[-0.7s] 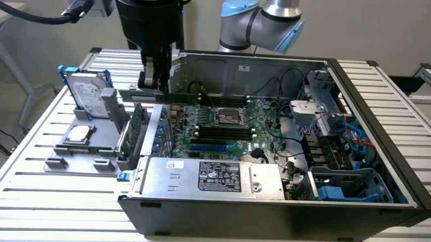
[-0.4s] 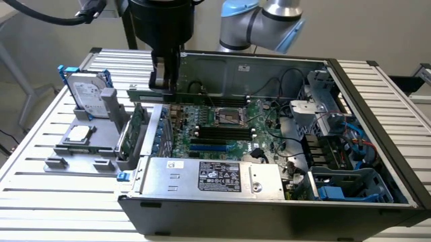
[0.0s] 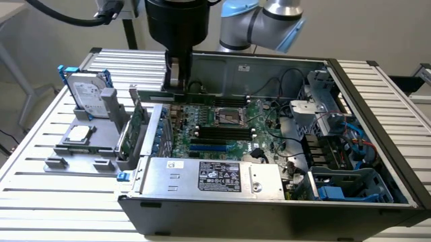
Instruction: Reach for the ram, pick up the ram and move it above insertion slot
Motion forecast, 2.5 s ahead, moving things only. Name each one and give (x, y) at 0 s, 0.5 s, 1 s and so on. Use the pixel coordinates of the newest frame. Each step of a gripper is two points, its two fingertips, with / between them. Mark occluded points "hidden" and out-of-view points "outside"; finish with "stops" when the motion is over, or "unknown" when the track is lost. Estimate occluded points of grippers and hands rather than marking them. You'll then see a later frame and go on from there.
green RAM stick: (176, 98) (189, 98) (200, 96) (207, 92) (214, 88) (221, 84)
black robot gripper: (177, 95)/(179, 91) (192, 95)/(193, 91) (205, 94)/(205, 90) (213, 89)/(213, 85) (221, 84)/(220, 81) (229, 80)/(228, 76)

